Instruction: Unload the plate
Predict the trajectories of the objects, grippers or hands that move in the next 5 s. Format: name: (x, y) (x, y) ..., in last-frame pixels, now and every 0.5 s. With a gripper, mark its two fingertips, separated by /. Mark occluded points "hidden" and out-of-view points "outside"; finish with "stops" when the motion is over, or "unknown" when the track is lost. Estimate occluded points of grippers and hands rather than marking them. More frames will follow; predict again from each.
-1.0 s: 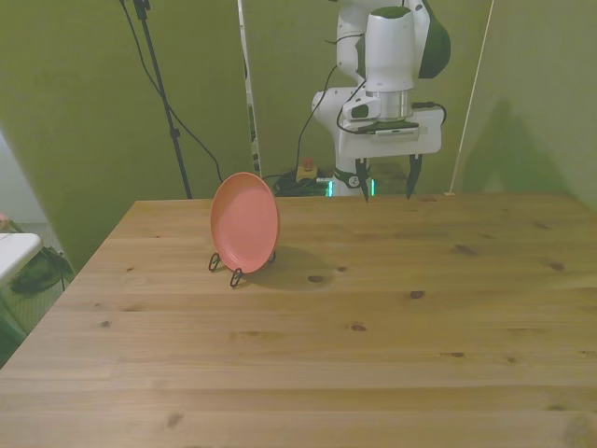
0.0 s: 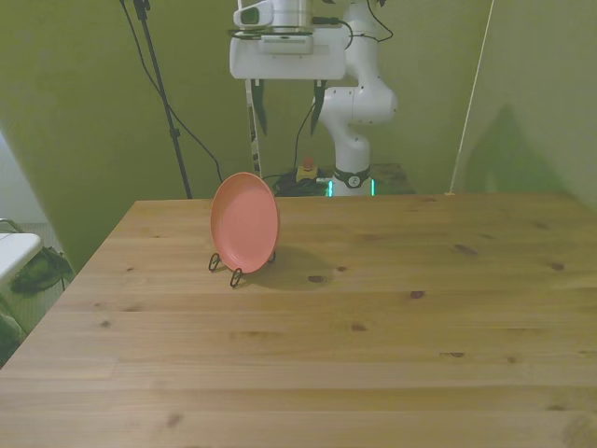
salmon pink plate: (244, 223) (244, 223) (244, 223) (244, 223) (244, 223) (244, 223) (244, 223) (243, 222) (238, 219) (233, 215) (229, 198)
gripper: (272, 131)/(314, 132) (266, 133)/(307, 123) (217, 143)/(257, 130) (226, 174)/(263, 153) (237, 183)/(272, 159) (239, 190)/(271, 163) (241, 193)/(272, 166) (245, 190)/(263, 174) (252, 191)/(257, 185) (245, 180)/(246, 179) (235, 136)/(235, 136)

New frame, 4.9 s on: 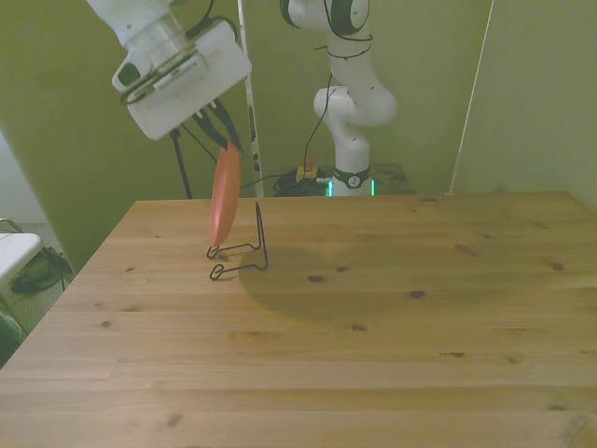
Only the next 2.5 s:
salmon pink plate: (225, 194) (244, 214) (256, 260) (253, 314) (247, 321) (241, 329)
gripper: (237, 151)/(237, 151) (250, 118)/(250, 118) (301, 243)/(301, 243) (288, 314)/(288, 314) (282, 328)/(282, 328) (278, 338)/(281, 341)

